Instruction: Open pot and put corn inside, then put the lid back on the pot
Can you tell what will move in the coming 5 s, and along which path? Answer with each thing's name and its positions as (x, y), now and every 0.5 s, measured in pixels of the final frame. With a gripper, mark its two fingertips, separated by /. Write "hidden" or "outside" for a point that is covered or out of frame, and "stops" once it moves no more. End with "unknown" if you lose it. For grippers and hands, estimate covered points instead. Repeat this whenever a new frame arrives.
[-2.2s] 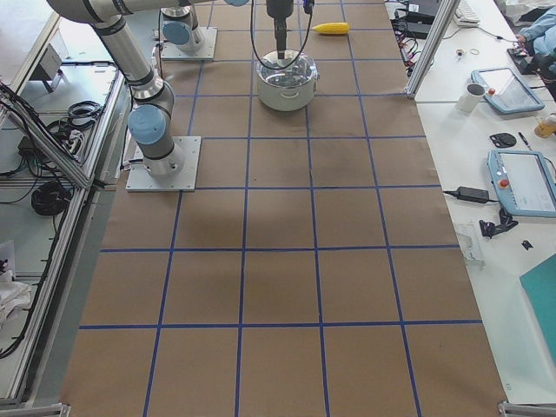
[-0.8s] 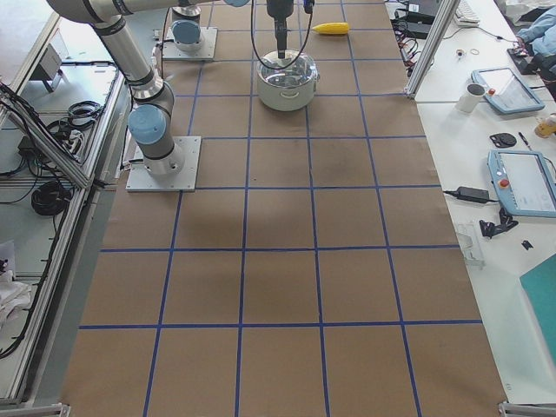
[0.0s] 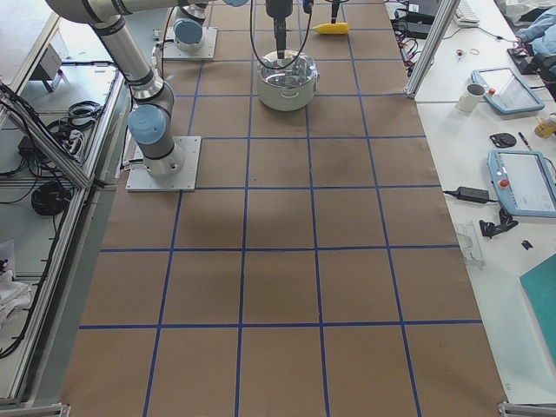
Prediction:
robot's left gripper: (332, 17)/(331, 27) (333, 26)/(330, 35) (333, 28)/(331, 37) (333, 30)/(332, 36) (333, 24)/(333, 29) (325, 3)/(326, 6) outside stops
robot's right gripper: (280, 42)/(282, 58) (280, 42)/(282, 59) (280, 43)/(282, 59) (280, 43)/(282, 59) (280, 43)/(281, 59) (280, 43)/(281, 60) (295, 45)/(294, 61) (303, 45)/(301, 60) (300, 50)/(298, 64) (295, 54)/(293, 68) (291, 58)/(289, 71)

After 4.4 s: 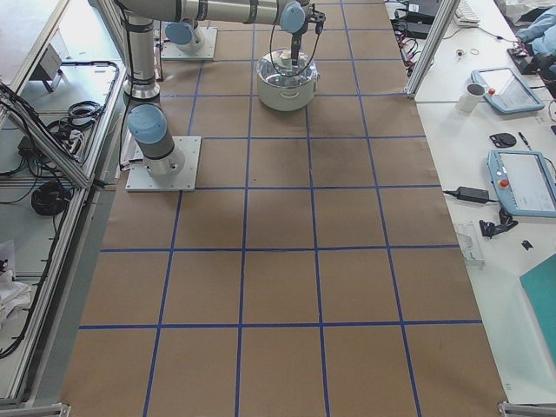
yellow corn cob: hidden hidden hidden hidden hidden hidden (305, 10) (294, 26) (284, 42) (285, 70) (287, 76)
robot's left gripper: outside outside outside outside outside outside/(313, 2) (307, 13)/(308, 16) (296, 31)/(296, 35) (289, 50)/(289, 54) (289, 71)/(288, 74) (286, 62)/(285, 72)
robot's right gripper: (297, 53)/(294, 67) (292, 56)/(290, 69) (289, 58)/(287, 71) (285, 59)/(284, 68) (286, 60)/(285, 67) (290, 54)/(289, 61) (291, 50)/(290, 59) (289, 53)/(287, 62) stops

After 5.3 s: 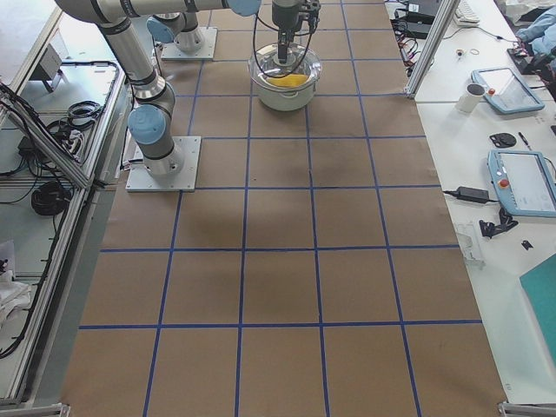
robot's left gripper: (288, 48)/(287, 59) (305, 14)/(306, 25) outside/(312, 2) outside stops
robot's right gripper: (285, 55)/(283, 64) (285, 55)/(284, 64) (288, 49)/(288, 58) (291, 46)/(291, 54) (289, 54)/(288, 61) (289, 56)/(288, 64) (288, 59)/(287, 66) (287, 58)/(286, 66) (287, 59)/(286, 66) (288, 54)/(286, 67) (291, 50)/(290, 64)

